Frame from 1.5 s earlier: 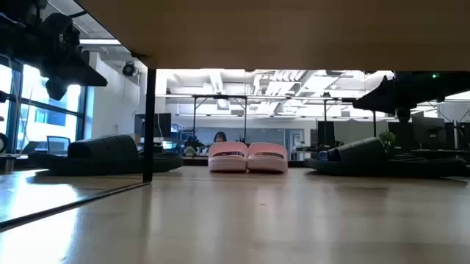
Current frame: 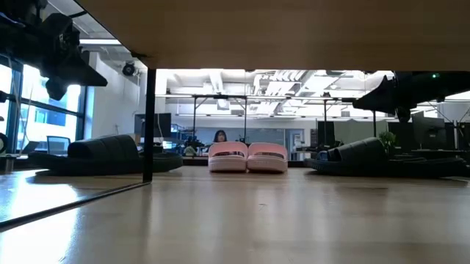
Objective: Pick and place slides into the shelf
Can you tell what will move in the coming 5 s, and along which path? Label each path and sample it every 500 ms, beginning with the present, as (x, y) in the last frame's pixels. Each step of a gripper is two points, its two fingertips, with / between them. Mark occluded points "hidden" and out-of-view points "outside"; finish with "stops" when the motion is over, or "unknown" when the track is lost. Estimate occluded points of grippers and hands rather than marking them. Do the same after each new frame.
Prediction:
left gripper: (107, 84)/(107, 81) (112, 66)/(112, 64) (117, 48)/(117, 46) outside outside outside outside outside outside outside outside
right gripper: (352, 103)/(353, 106) (352, 103)/(353, 106) (352, 103)/(353, 106) (352, 103)/(353, 106) (352, 103)/(353, 106) outside outside outside (350, 127)/(361, 136) (352, 131)/(364, 138) (352, 137)/(363, 141)

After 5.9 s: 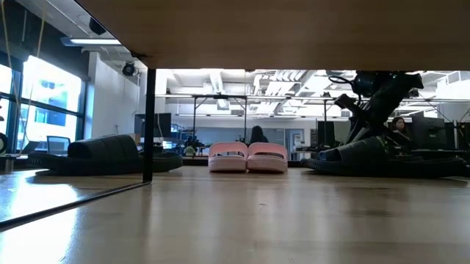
black slide sandal: (360, 157) (360, 146) (360, 75) hidden hidden hidden hidden hidden hidden hidden hidden
right gripper: (344, 147)/(347, 147) (343, 133)/(347, 133) (340, 58)/(344, 59) outside outside outside outside outside outside outside outside

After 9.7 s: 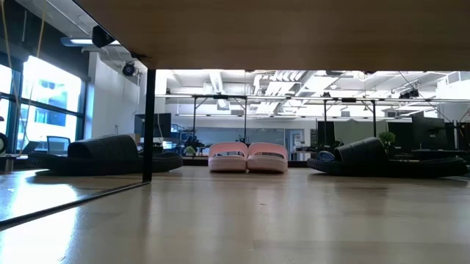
wooden shelf with black metal legs: (288, 43) (288, 43) (288, 43) (288, 43) (288, 43) (288, 43) (283, 44) (278, 47) (273, 48) (272, 46) (272, 43)

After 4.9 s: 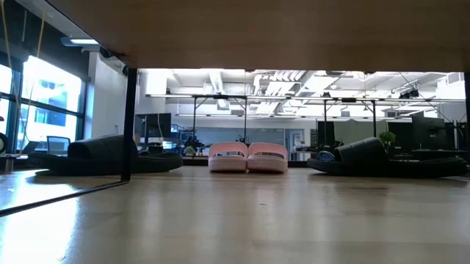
right gripper: outside outside outside outside outside outside outside outside outside (368, 82)/(375, 90) (370, 105)/(382, 115)

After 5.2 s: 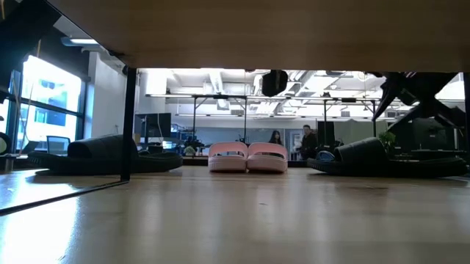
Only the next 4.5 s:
black slide sandal: (383, 161) (383, 161) (383, 161) (377, 140) (372, 120) hidden hidden hidden hidden hidden
right gripper: (372, 121)/(386, 131) (363, 128)/(380, 143) (346, 139)/(365, 149) (343, 123)/(355, 129) (339, 106)/(344, 109) outside outside outside outside outside

